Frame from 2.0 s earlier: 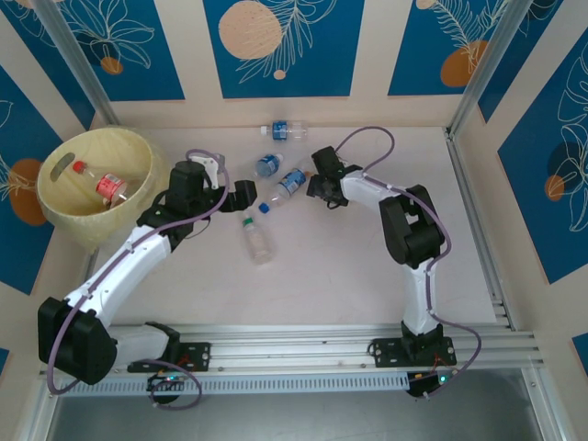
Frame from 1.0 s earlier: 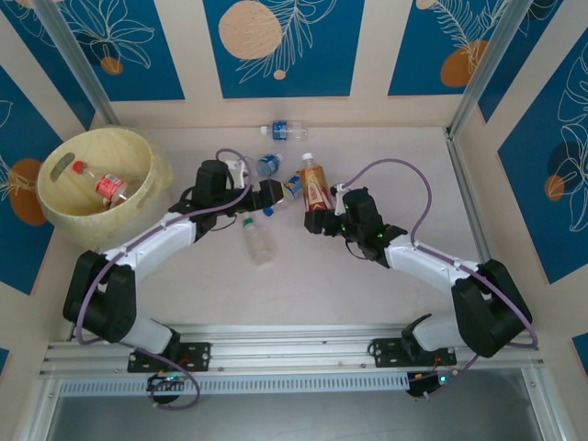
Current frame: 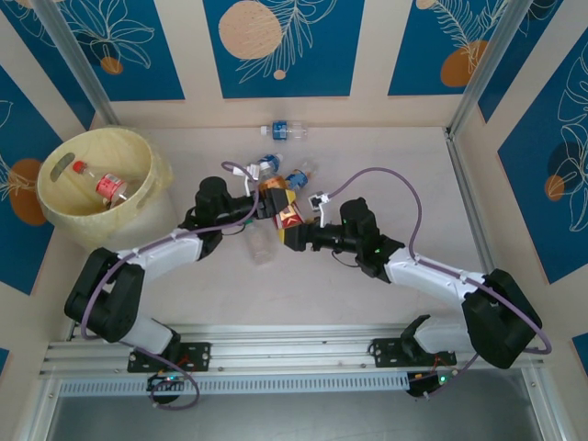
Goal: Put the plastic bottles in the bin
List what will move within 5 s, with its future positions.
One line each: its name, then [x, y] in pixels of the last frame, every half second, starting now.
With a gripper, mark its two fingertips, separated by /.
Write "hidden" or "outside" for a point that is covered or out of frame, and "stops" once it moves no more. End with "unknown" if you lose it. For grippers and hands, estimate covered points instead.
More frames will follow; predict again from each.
amber tea bottle with red label: [281, 203] [272, 193] [211, 150] [116, 125] [100, 155] [84, 185] [80, 193] stops
robot's left gripper: [284, 197]/[295, 196] [283, 195]/[290, 194] [200, 132]/[222, 131] [90, 121]/[120, 112] [57, 165]/[89, 157] [41, 162]/[85, 151] [160, 155]/[200, 151] [222, 214]/[256, 209] [241, 241]/[272, 232] [245, 242]/[270, 235] [247, 243]/[265, 240]
robot's right gripper: [280, 231]/[293, 226] [284, 235]/[301, 223] [319, 211]/[347, 204] [339, 202]/[369, 203] [339, 194]/[368, 195] [333, 191]/[362, 193] [335, 191]/[364, 197] [335, 190]/[363, 199] [338, 189]/[365, 199] stops

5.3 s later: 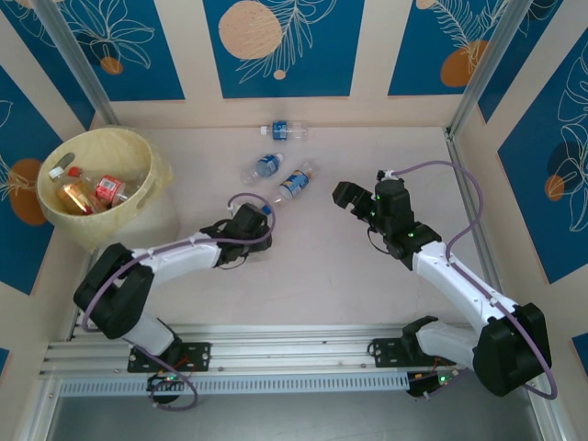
clear bottle with green neck band: [254, 234] [240, 189] [223, 133] [151, 114] [85, 137] [91, 156] [117, 166] [127, 170] stops
robot's left gripper: [247, 238]/[264, 235] [242, 208]/[260, 206] [230, 146]/[251, 147] [131, 119]/[155, 112] [85, 154]/[95, 134] [85, 178]/[90, 141] [95, 167]/[102, 128] [193, 132]/[220, 113] [237, 182]/[262, 173] [232, 200]/[258, 191] [237, 210]/[262, 201]
robot's right gripper: [341, 188]/[366, 201] [341, 187]/[366, 201] [339, 183]/[364, 196] [339, 181]/[363, 194] [340, 181]/[364, 194] [341, 182]/[366, 195] [341, 182]/[365, 196] [329, 184]/[352, 201] [310, 164]/[335, 181] [293, 169]/[316, 181] [293, 177]/[310, 185]

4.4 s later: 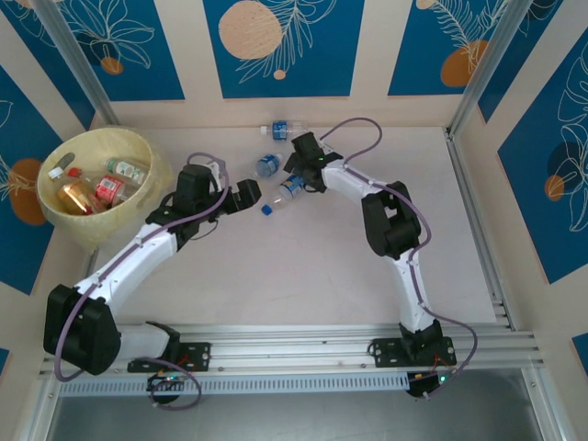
clear bottle with blue cap and label: [290, 186] [296, 192] [301, 197] [302, 202] [302, 204] [303, 197] [269, 176] [187, 117] [97, 107] [100, 137] [108, 188]
robot's left gripper: [231, 199]/[257, 189] [237, 209]/[262, 201] [254, 215]/[275, 208] [282, 216]/[303, 219] [300, 218]/[316, 224] [303, 212]/[315, 217] [274, 192]/[290, 198] [196, 141]/[217, 141] [112, 132]/[135, 125] [100, 166]/[132, 146] [96, 161]/[129, 137]
robot's right gripper: [294, 167]/[317, 180] [293, 176]/[311, 185] [293, 180]/[306, 185] [294, 183]/[307, 189] [291, 185]/[304, 192] [294, 179]/[312, 190] [315, 153]/[333, 161] [332, 165]/[355, 176] [333, 165]/[356, 176] [330, 167]/[352, 179] [326, 166]/[348, 178]

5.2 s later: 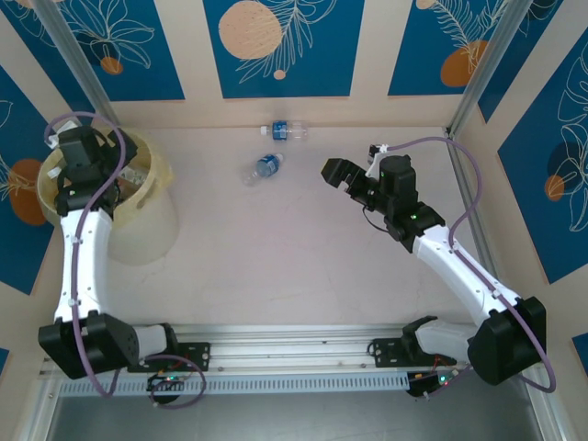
clear bottle with blue cap and label: [108, 188] [118, 189] [120, 190] [122, 190] [123, 190] [123, 190] [123, 190] [123, 190] [123, 190] [123, 190] hidden
small blue-label bottle with white cap: [263, 169] [263, 169] [263, 169] [263, 169] [263, 169] [264, 168] [265, 168] [265, 169] [261, 154] [241, 136] [169, 131]
robot's left gripper: [89, 166]/[118, 140] [116, 149]/[139, 127] [124, 141]/[150, 123] [211, 136]/[243, 133] [243, 150]/[273, 156] [244, 166]/[271, 173] [253, 177]/[276, 180] [257, 179]/[272, 181] [253, 176]/[268, 178] [238, 149]/[255, 151] [175, 144]/[197, 142]
robot's right gripper: [326, 165]/[348, 178] [324, 168]/[346, 180] [323, 169]/[345, 182] [325, 169]/[347, 183] [340, 181]/[363, 193] [341, 183]/[365, 194] [341, 184]/[366, 195] [341, 184]/[366, 195] [339, 182]/[363, 192] [306, 193]/[328, 189] [270, 212]/[290, 189]

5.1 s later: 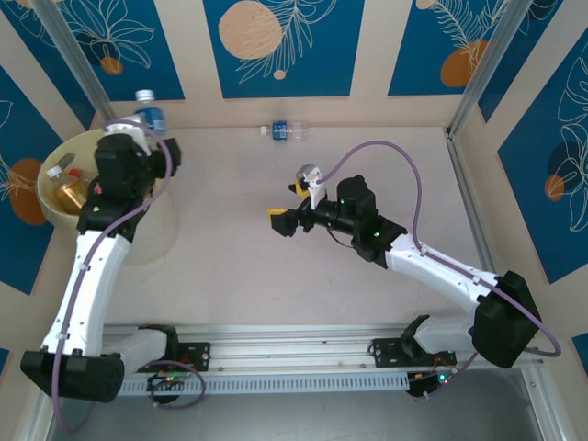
small blue-label bottle with white cap: [153, 130] [92, 156] [97, 152] [99, 150] hidden [121, 148] [127, 153] [131, 154] [136, 155] [125, 158] [112, 175]
robot's left gripper: [147, 148]/[170, 142] [91, 174]/[111, 161] [89, 170]/[116, 144] [100, 148]/[123, 123] [82, 151]/[108, 124] [111, 150]/[137, 131] [99, 140]/[132, 128] [122, 135]/[157, 124] [120, 139]/[147, 135] [106, 140]/[131, 136] [85, 156]/[124, 142]
robot's right gripper: [269, 211]/[290, 187] [270, 208]/[292, 185] [271, 207]/[294, 185] [272, 206]/[296, 184] [275, 203]/[299, 182] [276, 204]/[301, 183] [277, 204]/[302, 184] [278, 205]/[302, 186] stops

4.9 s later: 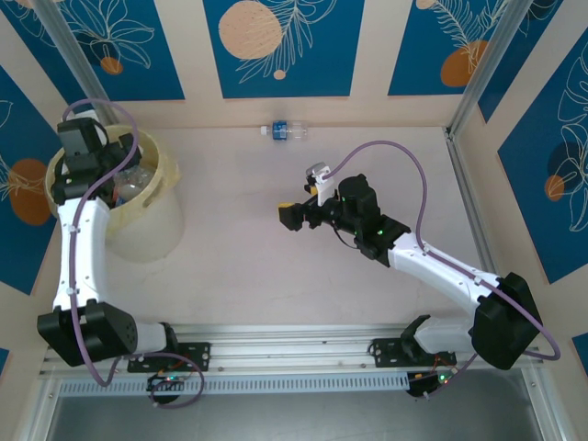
small blue-label bottle with white cap: [112, 175] hidden hidden [106, 194] stops
small blue-label bottle with white cap: [285, 130] [285, 130] [285, 130] [285, 130] [285, 130] [284, 130] [283, 132] [284, 141] [285, 159] [286, 167] [289, 165]
robot's left gripper: [88, 156]/[125, 144] [101, 148]/[137, 130] [197, 136]/[232, 130] [255, 136]/[284, 129] [247, 127]/[269, 115] [254, 133]/[271, 120] [260, 127]/[276, 116] [262, 138]/[281, 131] [265, 146]/[289, 142] [264, 161]/[292, 158] [264, 161]/[291, 152]
robot's right gripper: [280, 205]/[305, 187] [282, 203]/[308, 187] [307, 182]/[335, 180] [319, 137]/[340, 150] [309, 115]/[323, 130] [304, 114]/[315, 128] [290, 117]/[303, 129] [291, 127]/[303, 139] [295, 148]/[308, 160] [306, 165]/[322, 176] [312, 141]/[318, 146]

